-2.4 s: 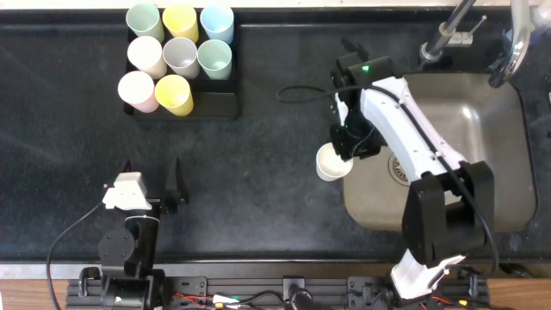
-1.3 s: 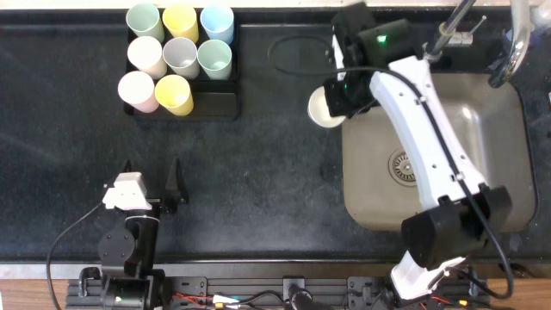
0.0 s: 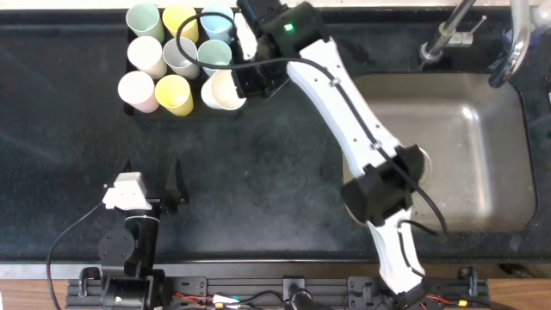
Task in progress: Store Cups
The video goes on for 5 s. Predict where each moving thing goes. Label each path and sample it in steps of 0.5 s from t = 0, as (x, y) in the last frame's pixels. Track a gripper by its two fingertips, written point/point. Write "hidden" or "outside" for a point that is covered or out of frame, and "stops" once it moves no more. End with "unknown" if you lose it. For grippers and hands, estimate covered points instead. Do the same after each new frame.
white cup: (224, 90) (214, 82) (219, 90) (221, 91) (224, 92) (224, 93) (223, 96) (220, 95) (215, 94) stops
robot's right gripper: (241, 93)/(242, 93) (231, 85)/(232, 85) (235, 95)/(235, 95) (239, 96)/(239, 96) (240, 97)/(240, 97) (240, 98)/(240, 98) (238, 100)/(242, 100) (235, 98)/(243, 99) (233, 85)/(245, 85) (275, 46)/(297, 43) (377, 42)/(429, 37)

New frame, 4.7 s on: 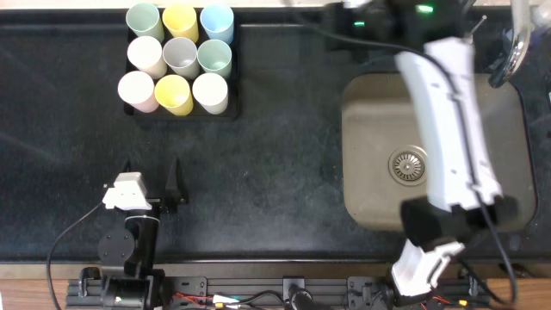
robot's right gripper: (329, 29)/(360, 27) (398, 59)/(456, 54) (380, 118)/(434, 110) (378, 138)/(430, 129) (374, 152)/(424, 144) (369, 158)/(416, 150) (367, 160)/(415, 151) (357, 164)/(403, 152) (371, 159)/(419, 152) stops

